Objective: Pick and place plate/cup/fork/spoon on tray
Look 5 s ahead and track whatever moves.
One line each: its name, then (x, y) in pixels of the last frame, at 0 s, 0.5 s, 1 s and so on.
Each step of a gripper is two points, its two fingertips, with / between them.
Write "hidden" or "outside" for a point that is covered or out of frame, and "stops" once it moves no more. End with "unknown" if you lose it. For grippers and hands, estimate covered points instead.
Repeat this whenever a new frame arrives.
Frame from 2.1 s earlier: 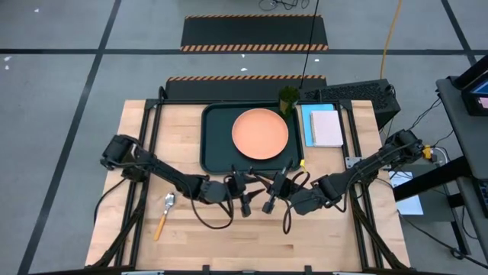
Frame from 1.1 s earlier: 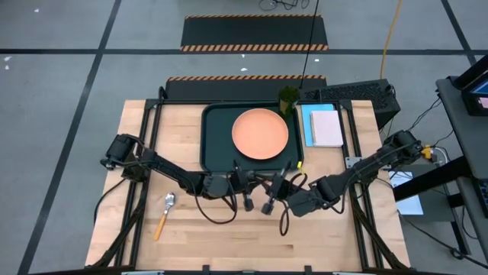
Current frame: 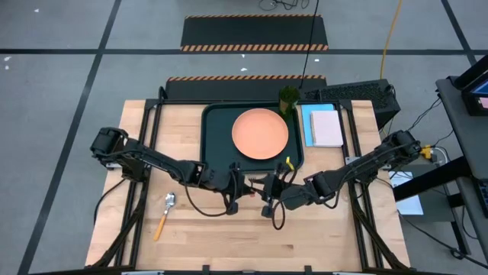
fork with orange handle: (252, 186) (252, 182) (253, 174) (256, 170) (258, 169) (260, 167) (250, 158) (232, 140) (223, 131) (226, 137) (225, 134)
robot's left gripper: (254, 191)/(254, 192) (256, 190)/(256, 195) (255, 179)/(257, 189) (255, 169)/(258, 176) (259, 163)/(262, 170) (263, 164)/(263, 165) (254, 154)/(254, 154) (237, 136)/(237, 136) (227, 125)/(227, 125) stops
robot's right gripper: (249, 187)/(250, 182) (249, 186)/(250, 185) (256, 173)/(256, 172) (254, 171)/(254, 171) (255, 169)/(255, 169) (256, 168)/(256, 167) (262, 168)/(265, 163) (278, 176)/(281, 169) (279, 177)/(281, 170) (278, 181)/(279, 174) (278, 182)/(279, 175)

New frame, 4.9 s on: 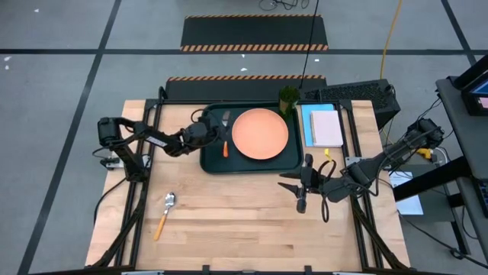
robot's left gripper: (229, 127)/(230, 127) (226, 127)/(227, 127) (220, 131)/(225, 131) (218, 132)/(225, 134) (217, 131)/(222, 134) (217, 132)/(217, 132) (216, 133)/(216, 134) (221, 135)/(221, 136) (225, 135)/(225, 135) (225, 135)/(225, 136) (228, 138)/(228, 138)

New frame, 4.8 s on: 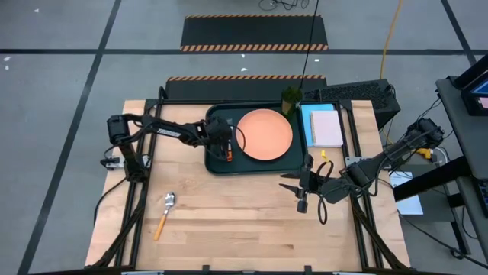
robot's left gripper: (228, 137)/(228, 137) (229, 141)/(229, 141) (228, 145)/(228, 146) (232, 147)/(232, 147) (221, 153)/(221, 153) (212, 155)/(212, 156) (206, 148)/(206, 148) (207, 145)/(207, 146) (203, 179)/(203, 179) (186, 214)/(186, 214) (170, 209)/(174, 212)

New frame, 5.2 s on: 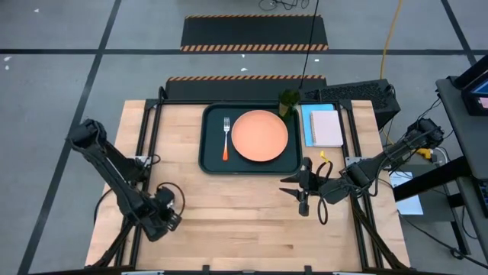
spoon with wooden handle: hidden hidden hidden (162, 214) hidden hidden hidden (212, 154) (212, 140) stops
robot's left gripper: (167, 210)/(172, 214) (163, 208)/(170, 213) (164, 209)/(170, 212) (169, 207)/(170, 208) (176, 201)/(177, 202) (188, 186)/(189, 187) (209, 172)/(210, 172) (215, 147)/(216, 148) (213, 133)/(213, 134) (215, 132)/(216, 132) (214, 128)/(214, 128)
robot's right gripper: (279, 188)/(280, 181) (279, 188)/(280, 181) (279, 188)/(280, 181) (279, 188)/(280, 181) (279, 188)/(280, 181) (279, 188)/(280, 181) (279, 188)/(280, 181) (281, 189)/(281, 182) (283, 186)/(283, 179) (278, 178)/(279, 171) (277, 170)/(278, 164)

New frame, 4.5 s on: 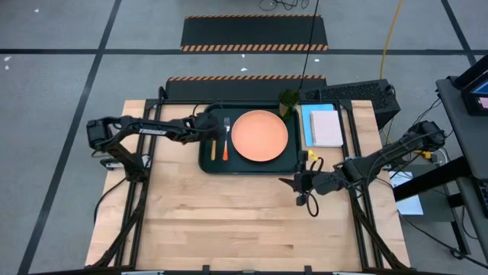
robot's left gripper: (215, 132)/(216, 132) (214, 128)/(214, 128) (215, 132)/(216, 132) (214, 130)/(218, 130) (216, 137)/(220, 138) (218, 141)/(220, 141) (214, 138)/(217, 138) (213, 138)/(218, 139) (219, 135)/(225, 139) (224, 179)/(226, 186) (224, 181)/(224, 181)
robot's right gripper: (278, 178)/(279, 171) (277, 170)/(278, 164) (277, 170)/(278, 163) (278, 170)/(279, 164) (279, 170)/(279, 164) (279, 170)/(279, 164) (279, 170)/(279, 164) (279, 170)/(279, 164) (279, 169)/(280, 163) (278, 166)/(280, 159) (279, 171)/(280, 165)

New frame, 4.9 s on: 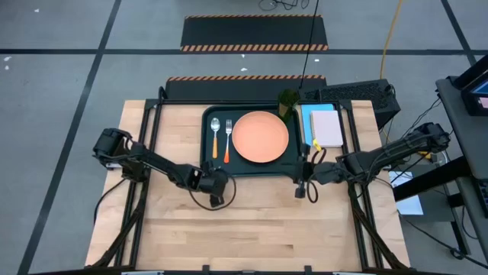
robot's left gripper: (223, 182)/(224, 183) (221, 176)/(221, 176) (224, 179)/(224, 179) (219, 160)/(219, 161) (218, 169)/(218, 169) (213, 167)/(213, 167) (206, 166)/(206, 166) (204, 165)/(204, 166) stops
robot's right gripper: (278, 169)/(279, 163) (280, 176)/(280, 172) (282, 179)/(282, 176) (290, 177)/(290, 177) (296, 181)/(296, 181) (300, 182)/(300, 182) (304, 185)/(304, 185) (305, 184)/(305, 184) (304, 184)/(304, 184) (306, 183)/(306, 183) (308, 175)/(308, 175)

